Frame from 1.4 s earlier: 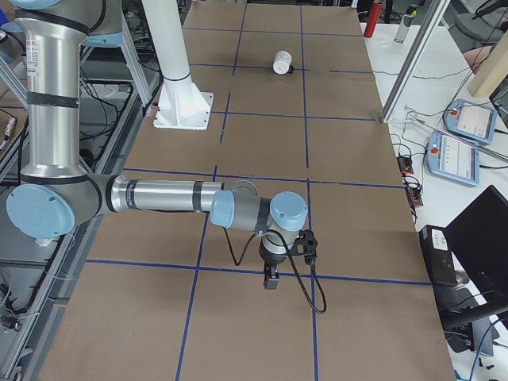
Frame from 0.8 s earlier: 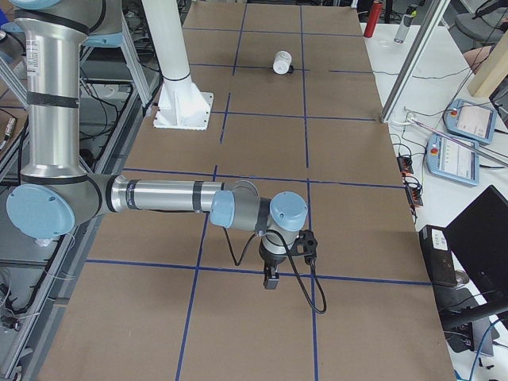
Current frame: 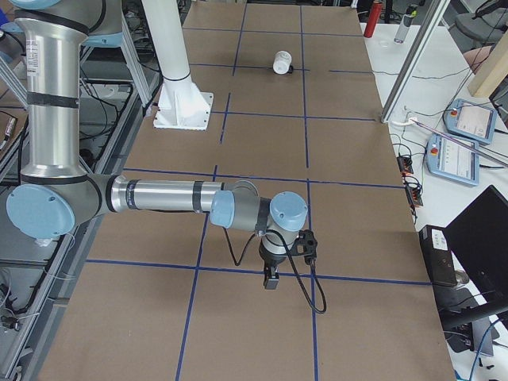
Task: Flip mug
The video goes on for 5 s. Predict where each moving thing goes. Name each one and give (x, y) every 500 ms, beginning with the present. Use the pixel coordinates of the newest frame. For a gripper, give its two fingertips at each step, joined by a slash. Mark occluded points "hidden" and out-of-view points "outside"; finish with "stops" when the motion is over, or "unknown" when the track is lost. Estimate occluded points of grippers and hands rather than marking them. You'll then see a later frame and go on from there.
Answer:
robot's left gripper: outside (286, 6)/(286, 11) (283, 28)/(286, 31) (283, 41)/(286, 40) (280, 46)/(280, 44) (281, 53)/(282, 49) (279, 58)/(281, 51) (279, 59)/(281, 52) (280, 62)/(280, 55) stops

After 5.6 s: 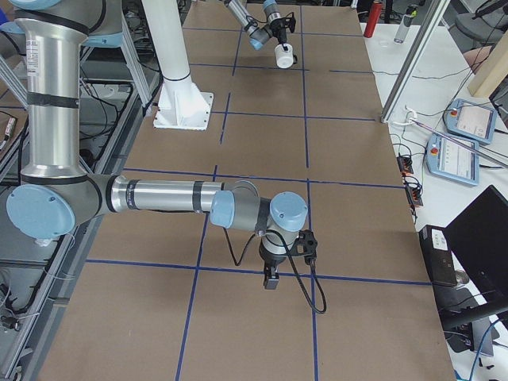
white mug: (285, 56) (292, 70) (293, 83) (283, 97) (282, 103) (281, 104) stops
robot's left gripper: (283, 54)/(283, 54) (294, 66)/(294, 65) (297, 87)/(298, 87) (285, 103)/(286, 104) (285, 109)/(286, 110) (285, 111)/(285, 112) (283, 113)/(283, 113) (283, 113)/(283, 114) (281, 113)/(283, 115) (280, 104)/(287, 113) (286, 83)/(293, 93)

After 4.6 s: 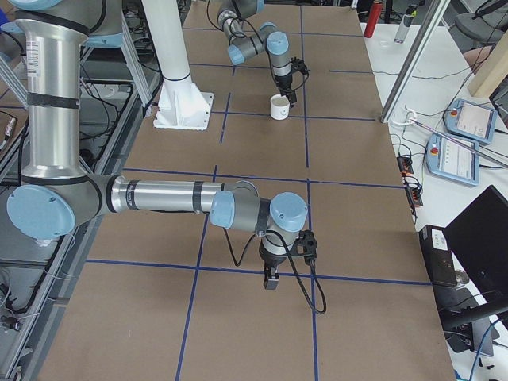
robot's left gripper: (281, 98)/(289, 109) (288, 74)/(295, 84) (307, 32)/(309, 41) outside outside outside outside outside outside outside outside

